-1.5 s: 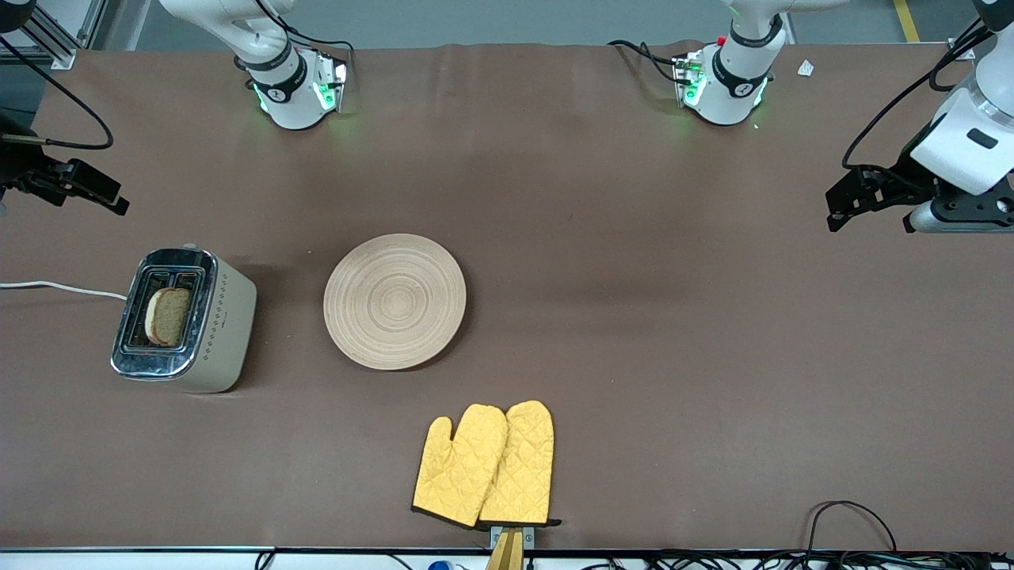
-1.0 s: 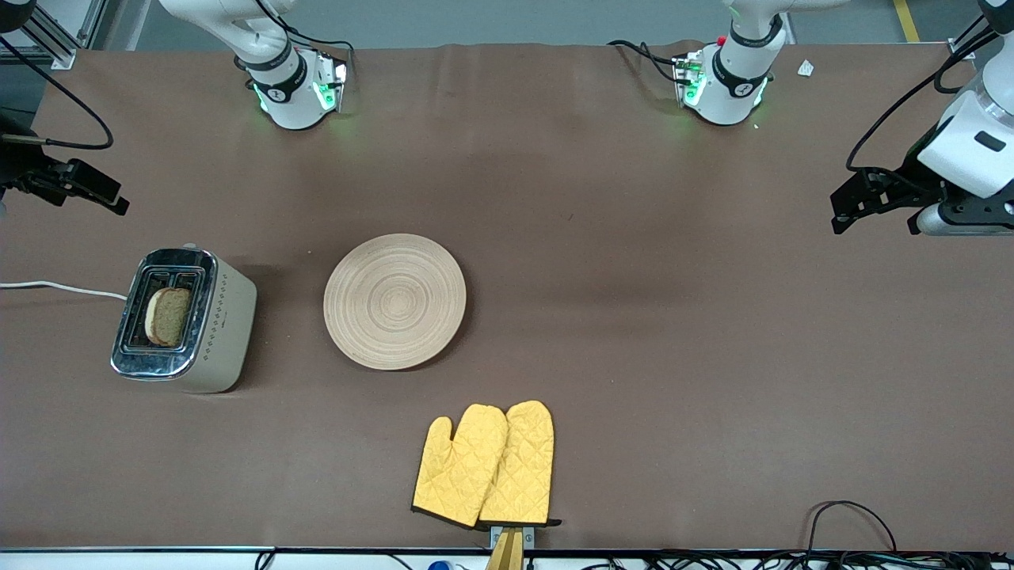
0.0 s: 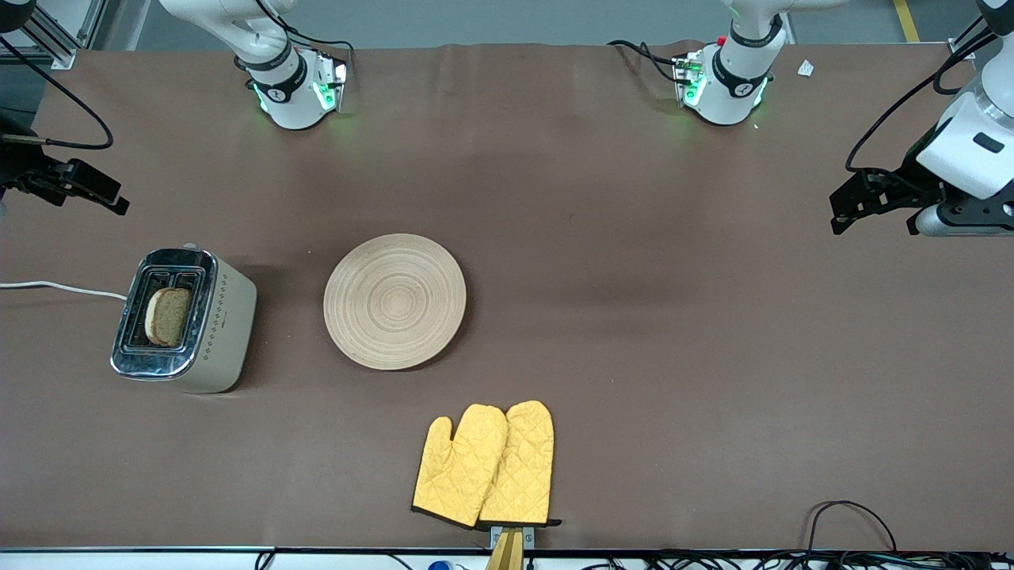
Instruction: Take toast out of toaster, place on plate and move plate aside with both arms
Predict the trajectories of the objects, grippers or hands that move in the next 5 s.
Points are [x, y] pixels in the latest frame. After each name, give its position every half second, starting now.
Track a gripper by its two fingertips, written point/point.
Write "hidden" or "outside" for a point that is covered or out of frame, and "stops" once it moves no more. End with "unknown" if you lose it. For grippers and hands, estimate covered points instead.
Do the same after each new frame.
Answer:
slice of toast: [171, 318] [171, 318] [171, 318] [171, 318] [171, 318] [170, 316] [175, 291] [283, 289] [390, 287] [379, 289] [363, 295]
robot's left gripper: [836, 229]/[905, 230] [836, 230]/[905, 230] [836, 230]/[905, 230] [836, 230]/[904, 230] [836, 230]/[904, 230] [836, 230]/[904, 230] [835, 230]/[904, 230] [830, 232]/[897, 233] [730, 267]/[766, 270] [599, 314]/[627, 311] [499, 304]/[529, 301]
robot's right gripper: [65, 200]/[123, 209] [65, 200]/[123, 209] [75, 214]/[131, 223] [125, 287]/[173, 298] [132, 308]/[172, 318] [150, 314]/[156, 315] [150, 282]/[156, 282] [307, 284]/[310, 285] [375, 284]/[377, 285] [355, 286]/[365, 289] [283, 279]/[315, 290]

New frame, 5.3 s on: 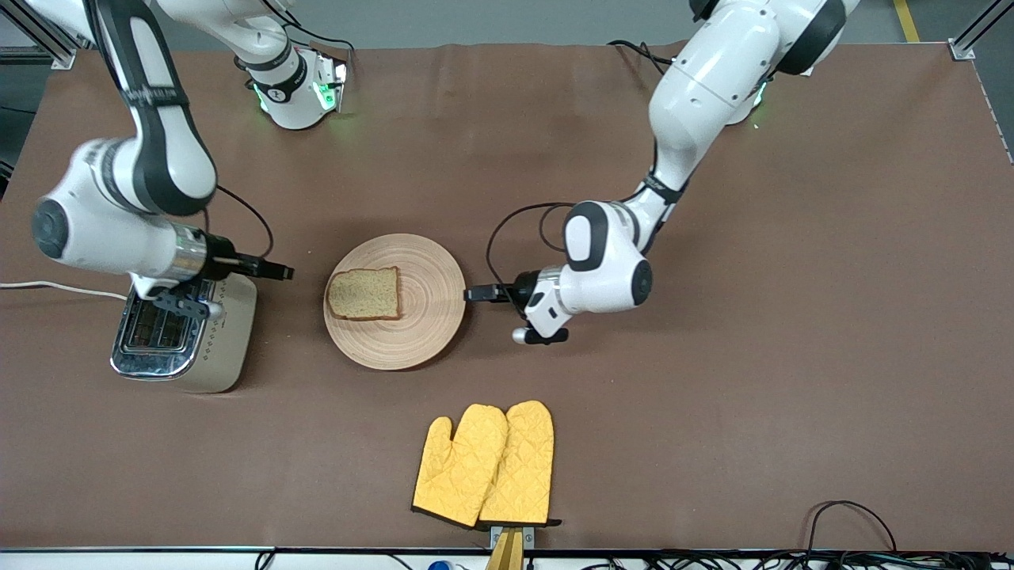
slice of toast: [363, 295] [363, 295] [363, 295] [380, 306] [549, 312] [656, 322] [704, 328] stops
round wooden plate: [395, 301] [395, 301] [393, 301] [410, 315] [584, 326] [688, 333] [734, 336] stops
robot's left gripper: [463, 295]/[493, 296] [442, 295]/[470, 300] [444, 297]/[453, 299] [460, 316]/[463, 317] [653, 340]/[654, 341] [775, 345]/[776, 347] [791, 345]/[791, 347] [828, 350]/[844, 368] [823, 334]/[882, 360] [847, 251]/[922, 258] [832, 227]/[900, 232]
robot's right gripper: [253, 264]/[288, 273] [114, 247]/[168, 253] outside/[63, 207] [12, 213]/[77, 219] [25, 216]/[91, 219] stops

